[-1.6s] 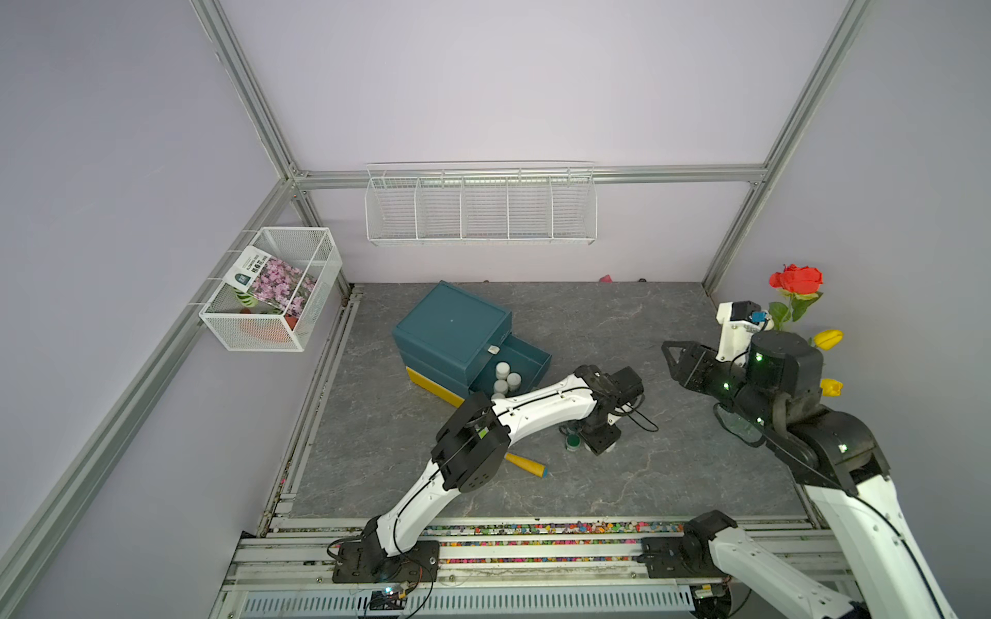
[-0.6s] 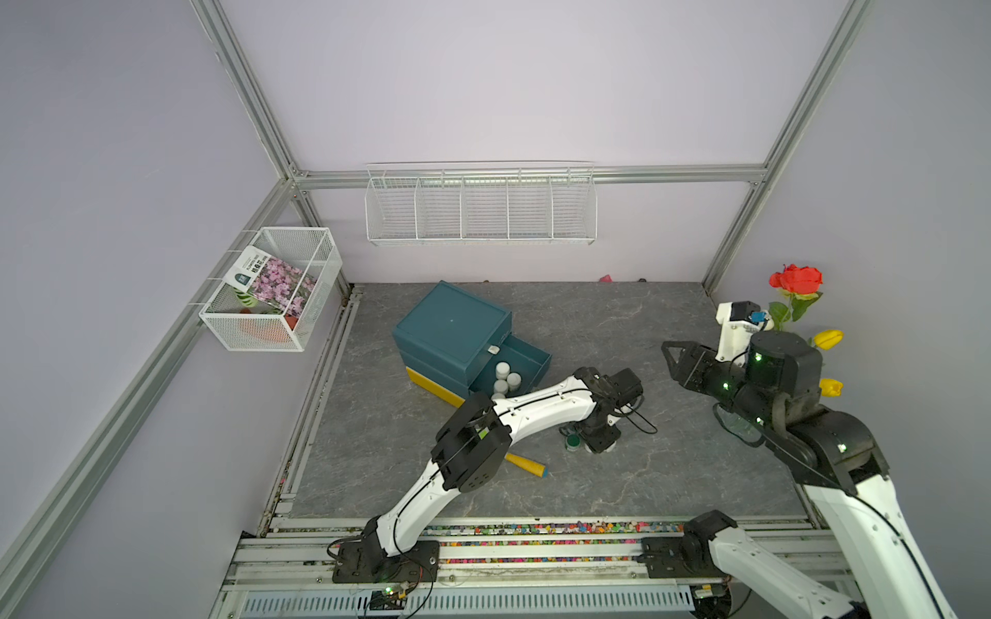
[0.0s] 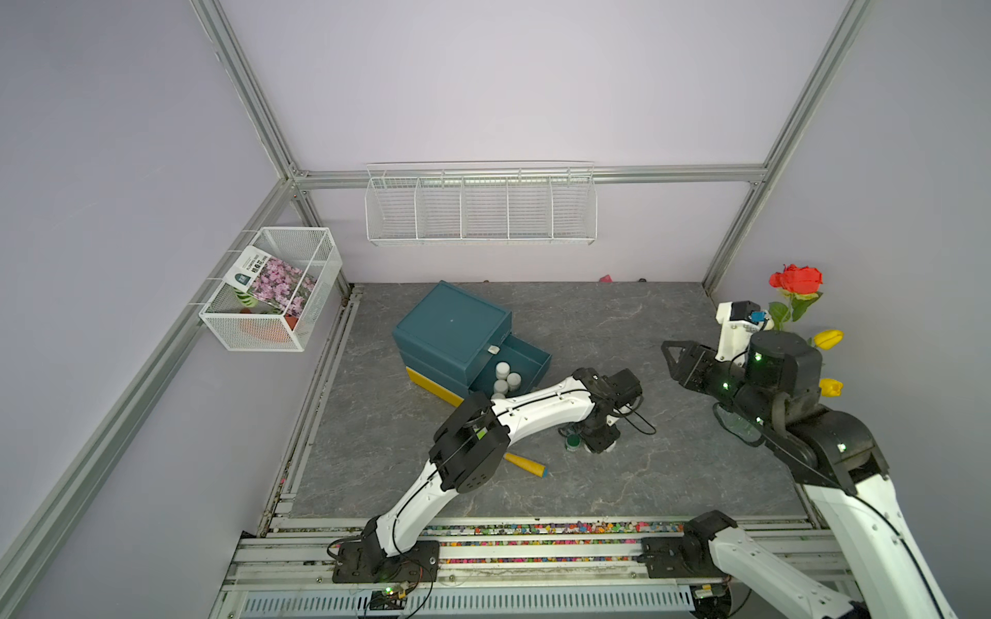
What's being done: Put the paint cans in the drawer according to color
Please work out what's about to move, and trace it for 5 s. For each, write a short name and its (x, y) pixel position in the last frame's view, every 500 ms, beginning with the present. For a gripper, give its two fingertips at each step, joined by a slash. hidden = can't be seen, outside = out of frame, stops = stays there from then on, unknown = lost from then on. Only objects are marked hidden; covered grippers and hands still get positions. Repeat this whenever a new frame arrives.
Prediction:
robot's left gripper: (590, 438)/(600, 448) (585, 405)/(597, 415) (530, 334)/(544, 339) (519, 358)/(531, 363) (514, 367)/(526, 372) (510, 370)/(522, 375) (519, 356)/(542, 364) (589, 433)/(611, 447) (591, 444)/(614, 456) (600, 441)/(619, 451) (606, 439)/(618, 446)

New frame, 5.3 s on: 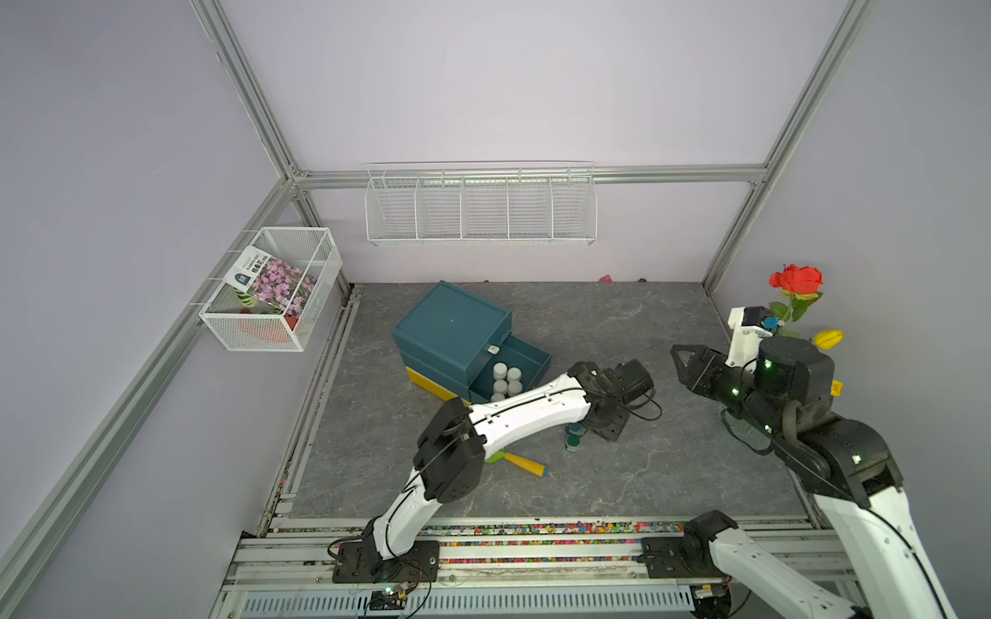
teal drawer: (509, 379) (509, 379) (509, 379) (509, 379) (509, 379) (509, 379) (509, 379) (509, 379) (506, 376) (490, 369) (479, 364)
robot's left gripper: (595, 421)/(608, 428) (537, 349)/(551, 353) (523, 354)/(536, 358) (516, 364)/(535, 369) (516, 349)/(537, 353) (472, 344)/(495, 345) (417, 389)/(442, 386) (410, 397)/(434, 393) stops
robot's right gripper: (673, 348)/(691, 355) (671, 345)/(689, 352) (670, 346)/(688, 352) (666, 345)/(684, 352) (616, 360)/(629, 368) (554, 379)/(559, 388) (539, 388)/(542, 397) (533, 391)/(536, 397) (533, 390)/(533, 391) (515, 378)/(515, 379) (497, 368)/(498, 369)

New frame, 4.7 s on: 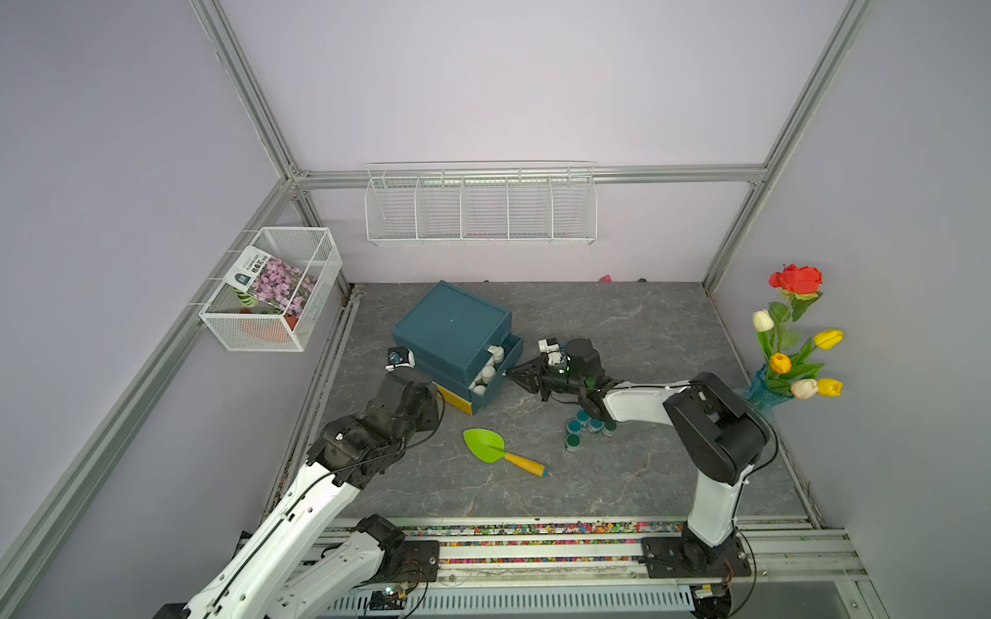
teal drawer: (471, 376) (471, 376) (471, 376) (471, 376) (471, 376) (493, 386) (505, 392) stops
robot's left gripper: (407, 399)/(431, 396) (407, 399)/(431, 396) (407, 398)/(431, 395) (408, 396)/(432, 393) (408, 396)/(433, 393) (412, 394)/(436, 391) (415, 393)/(439, 390) (444, 390)/(467, 391) (558, 422)/(579, 435) (563, 439)/(586, 453) (565, 438)/(584, 449)
robot's right gripper: (506, 372)/(506, 373) (494, 368)/(494, 369) (494, 368)/(498, 379) (496, 383)/(500, 392) (495, 385)/(495, 385) (516, 398)/(516, 399) (529, 405)/(530, 406) (542, 397)/(550, 407) (635, 361)/(649, 372) (658, 376)/(675, 388) (658, 377)/(675, 389)

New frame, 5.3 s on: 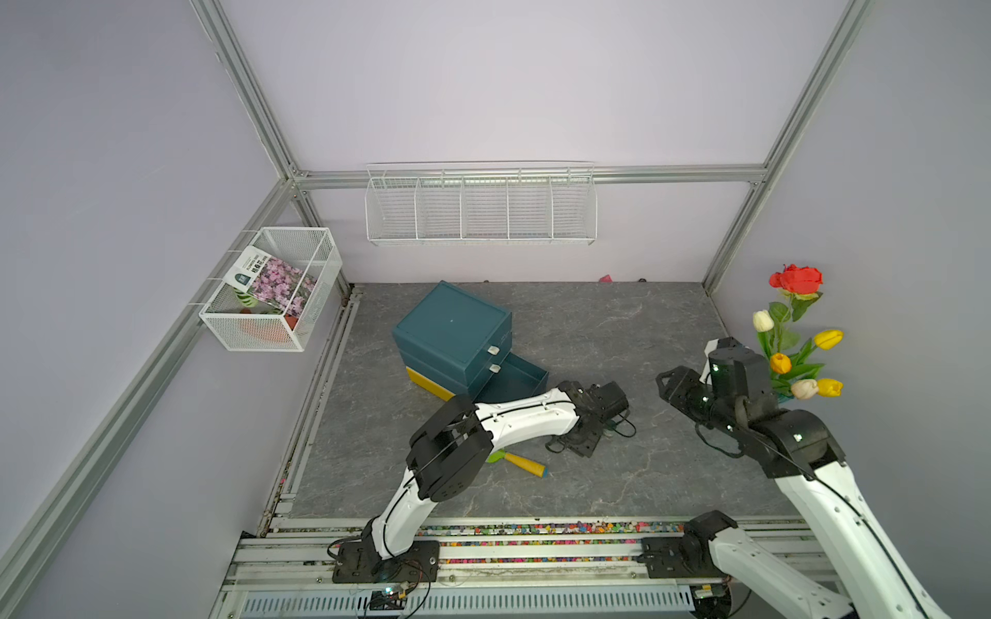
teal paint can: hidden hidden (574, 427) (574, 427) (574, 427) hidden hidden hidden hidden hidden (513, 407)
robot's left gripper: (567, 438)/(579, 445) (521, 383)/(534, 388) (499, 405)/(511, 411) (497, 403)/(519, 412) (554, 403)/(584, 422) (559, 429)/(582, 445) (565, 425)/(581, 435) (559, 416)/(570, 423) (520, 380)/(532, 385) (511, 398)/(522, 402) (501, 405)/(521, 413)

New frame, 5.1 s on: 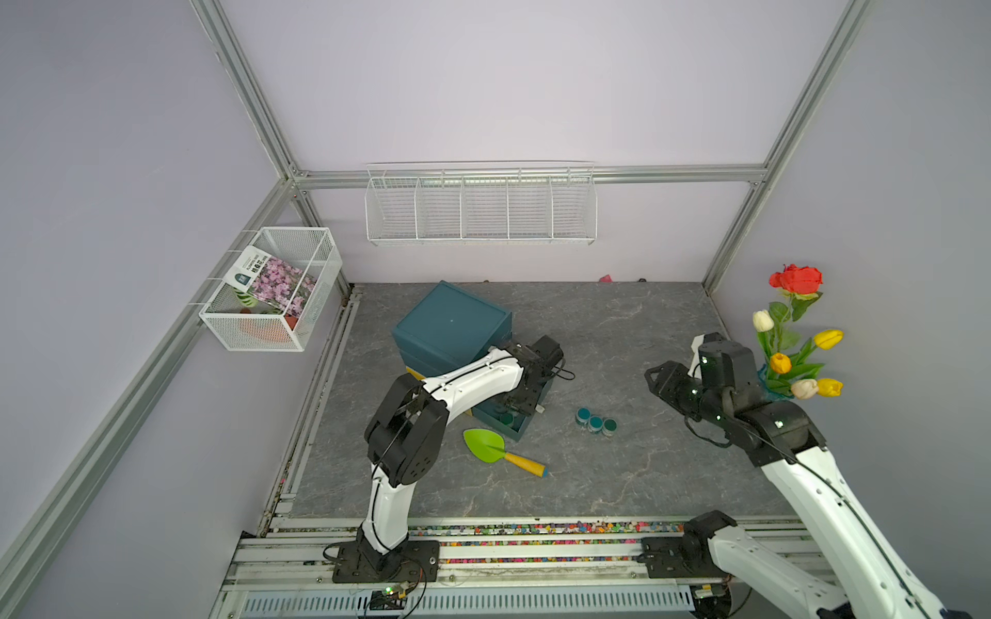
teal paint can: (582, 416) hidden hidden hidden hidden hidden hidden hidden (523, 399) hidden hidden
robot's left gripper: (503, 400)/(523, 408) (565, 400)/(587, 417) (563, 414)/(581, 435) (571, 411)/(588, 429) (581, 412)/(590, 421) (561, 374)/(573, 382) (522, 385)/(533, 391) (517, 394)/(531, 400) (532, 370)/(556, 381) (584, 409)/(605, 429) (584, 416)/(604, 437)

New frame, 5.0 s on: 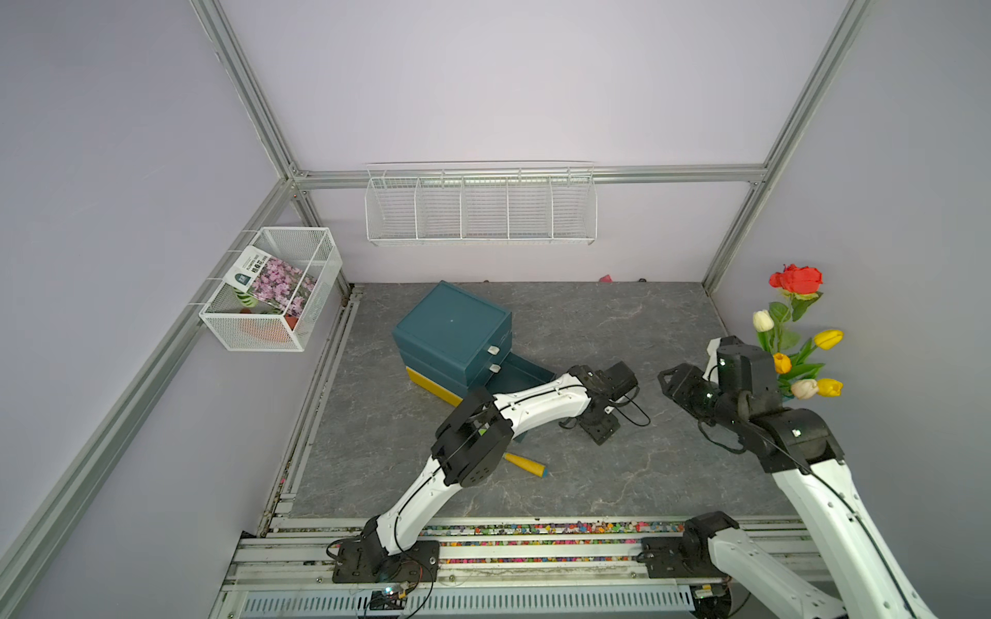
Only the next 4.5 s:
robot's left gripper: (584, 416)/(605, 437) (594, 406)/(611, 422) (593, 411)/(603, 420) (544, 355)/(557, 362) (524, 377)/(536, 382) (520, 389)/(532, 394) (521, 375)/(546, 385) (598, 398)/(628, 417) (610, 414)/(630, 427) (614, 415)/(625, 423)
robot's right gripper: (660, 375)/(676, 387) (662, 376)/(678, 388) (661, 376)/(677, 389) (659, 376)/(675, 388) (659, 375)/(674, 388) (659, 377)/(675, 389) (658, 378)/(674, 391) (677, 368)/(696, 382) stops

